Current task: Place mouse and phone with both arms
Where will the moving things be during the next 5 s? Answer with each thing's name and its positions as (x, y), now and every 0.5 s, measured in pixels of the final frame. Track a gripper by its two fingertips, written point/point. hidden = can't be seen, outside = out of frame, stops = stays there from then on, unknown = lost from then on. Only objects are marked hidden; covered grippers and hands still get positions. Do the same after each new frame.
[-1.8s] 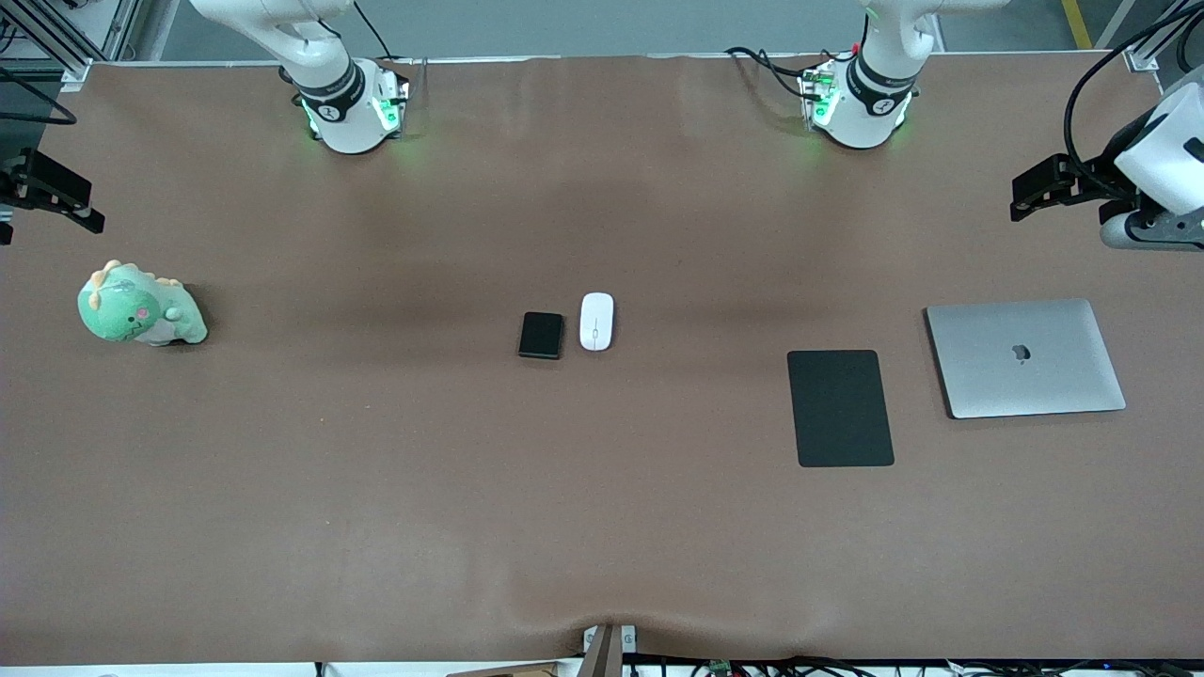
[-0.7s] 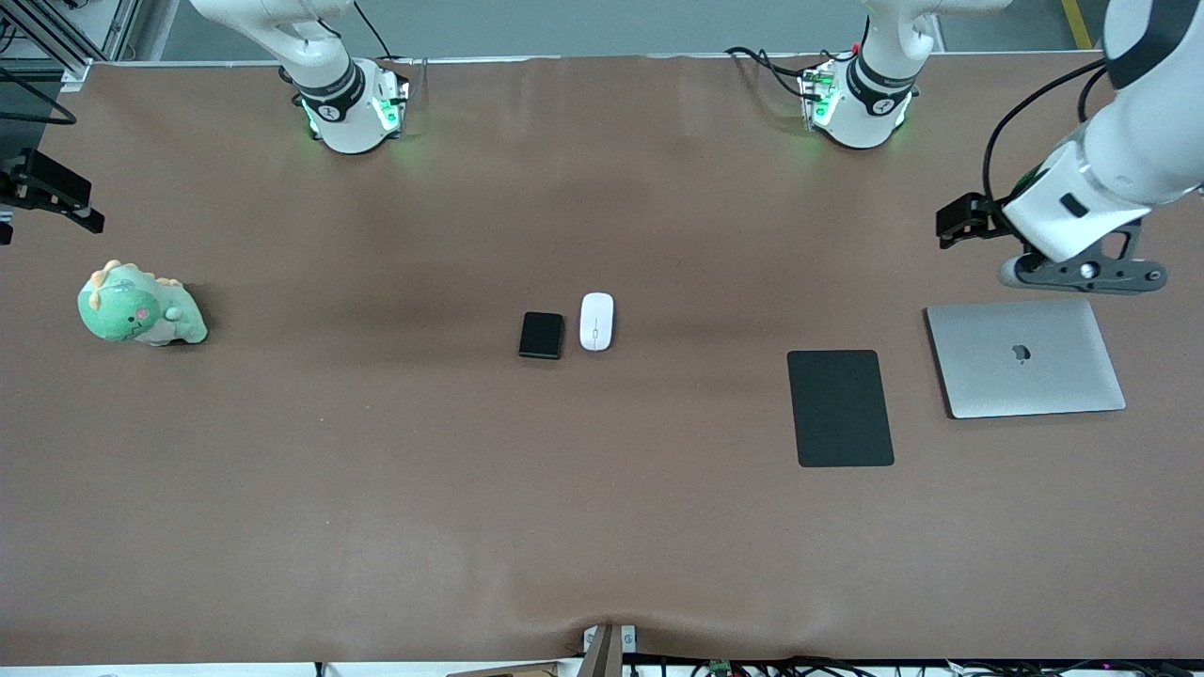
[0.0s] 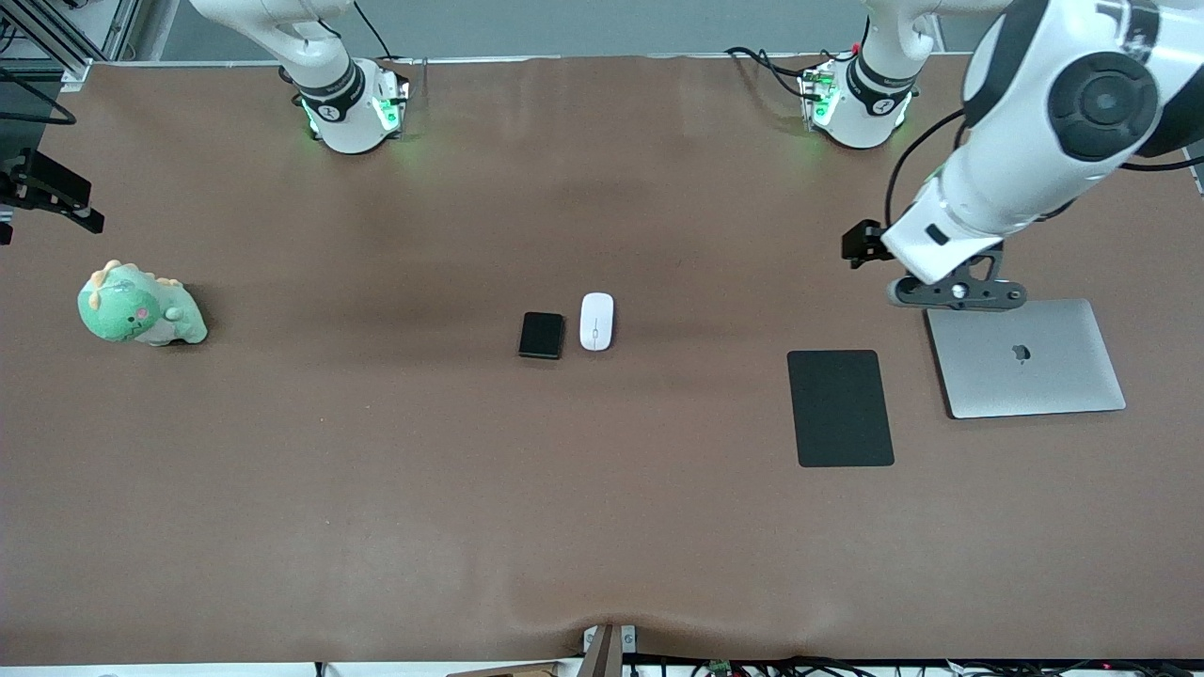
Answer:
robot's left gripper: (855, 262)/(926, 266) (801, 272)/(868, 271) (741, 288)/(803, 284) (713, 292)/(776, 287) (661, 276)/(722, 275) (602, 299)/(658, 299) (590, 311)/(642, 310) (581, 312)/(629, 311) (577, 309)/(624, 308) (575, 323)/(622, 322) (575, 323)/(621, 323)
robot's right gripper: (15, 237)/(99, 226) (6, 236)/(90, 227) (10, 240)/(94, 230) (30, 254)/(111, 244) (29, 257)/(109, 248) (46, 269)/(122, 261) (56, 286)/(132, 280) (76, 304)/(149, 297) (123, 311)/(189, 301) (177, 321)/(237, 310) (224, 314)/(281, 306)

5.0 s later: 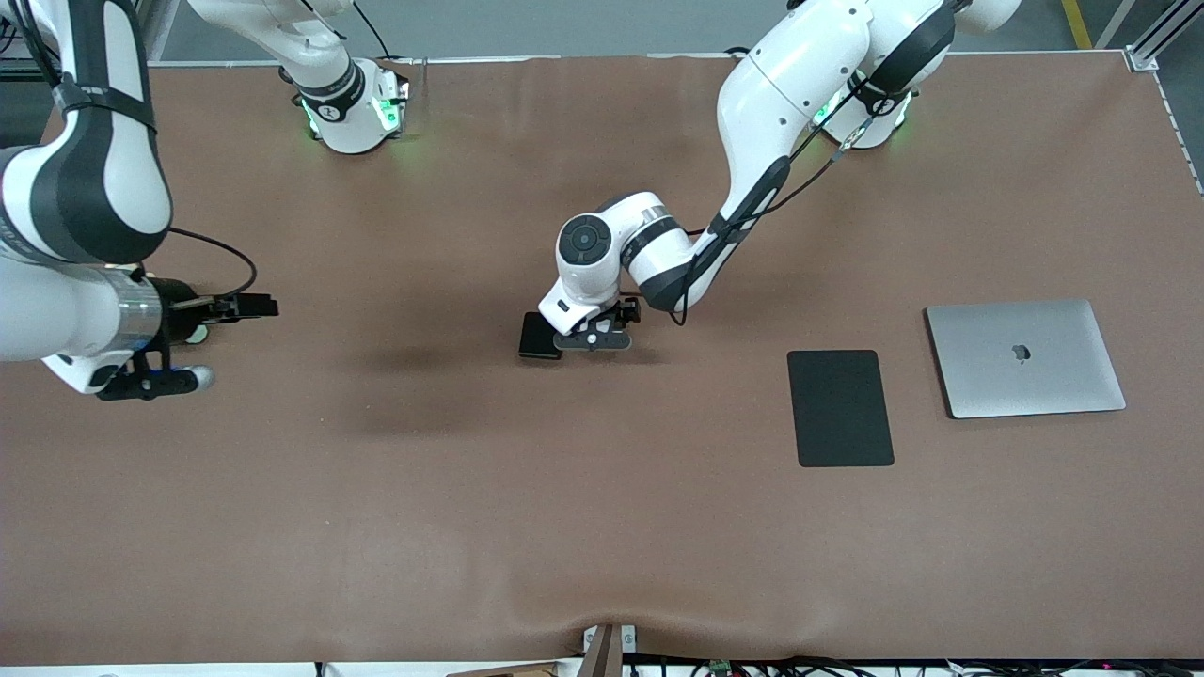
white computer mouse: (596, 322) hidden hidden hidden hidden hidden hidden (853, 392) (846, 403) stops
robot's left gripper: (575, 322)/(621, 322) (584, 330)/(614, 330) (584, 338)/(614, 337) (603, 372)/(636, 369) (661, 400)/(696, 392) (747, 413)/(783, 406) (813, 393)/(849, 395) (844, 409)/(879, 412) (827, 411)/(859, 414) stops
robot's right gripper: (219, 314)/(276, 307) (261, 312)/(314, 307) (280, 312)/(331, 307) (367, 315)/(417, 310) (424, 322)/(474, 319) (483, 334)/(531, 333) (502, 340)/(548, 343) (512, 342)/(558, 346) stops

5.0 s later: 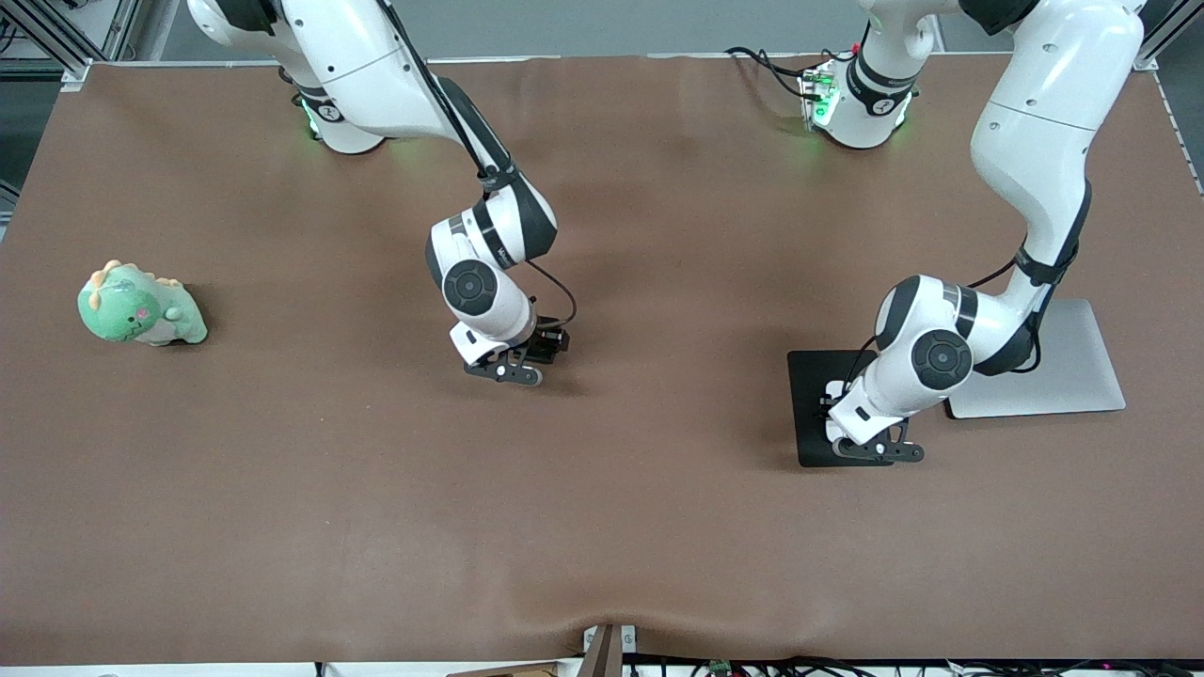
small black phone: (536, 338) (485, 354) (400, 361) (339, 360) (284, 356) (270, 339) stops
robot's left gripper: (825, 417)/(862, 420) (819, 416)/(869, 420) (845, 405)/(900, 408) (885, 362)/(949, 362) (933, 334)/(1006, 332) (1003, 256)/(1085, 258) (1027, 217)/(1113, 223) (1025, 215)/(1109, 221) (1027, 215)/(1111, 220) (1028, 215)/(1111, 220) (1040, 216)/(1124, 219)
robot's right gripper: (520, 340)/(557, 346) (468, 354)/(507, 361) (381, 363)/(421, 368) (316, 371)/(354, 373) (260, 358)/(299, 358) (251, 342)/(289, 341) (253, 339)/(291, 338) (245, 350)/(291, 348) (210, 380)/(260, 373) (139, 398)/(197, 388) (67, 411)/(133, 401)

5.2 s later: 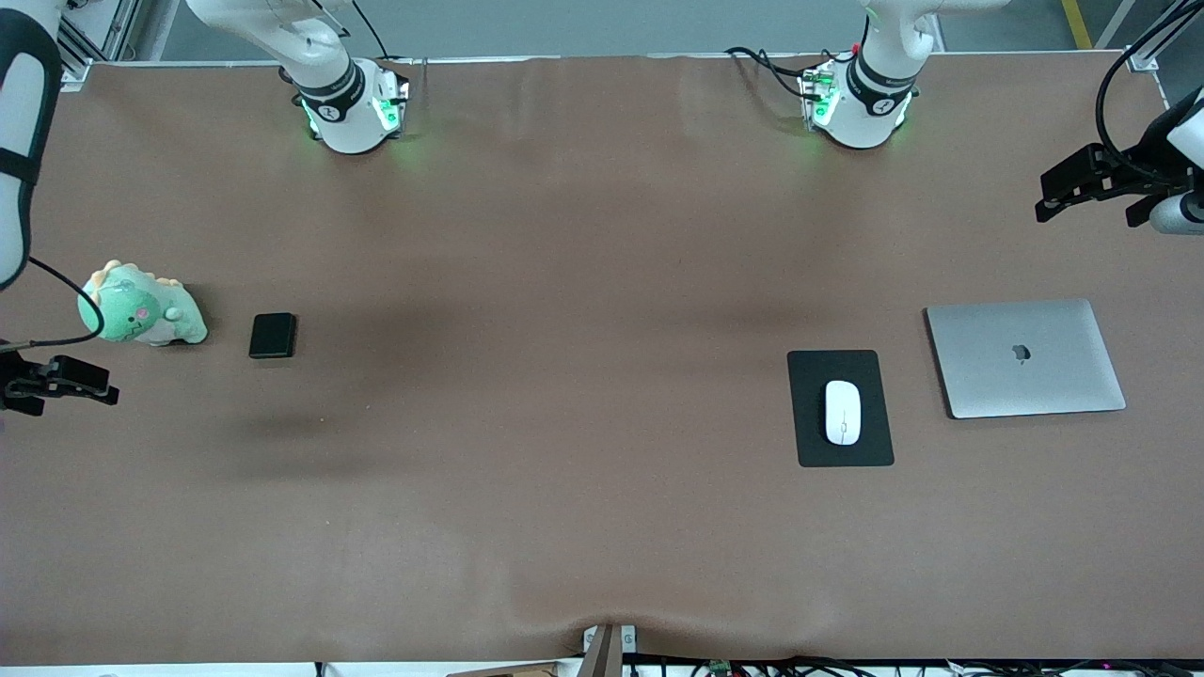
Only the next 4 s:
robot's left gripper: (1041, 215)/(1125, 219) (1041, 215)/(1125, 219) (1041, 215)/(1125, 219) (1042, 215)/(1126, 219) (1055, 206)/(1139, 210) (1047, 209)/(1129, 214) (1031, 236)/(1111, 242) stops
robot's right gripper: (45, 409)/(114, 399) (26, 407)/(98, 395) (3, 385)/(78, 369) outside/(17, 294) outside/(58, 252) (25, 219)/(99, 220) (48, 219)/(124, 215) (46, 221)/(122, 217) (35, 219)/(112, 217)

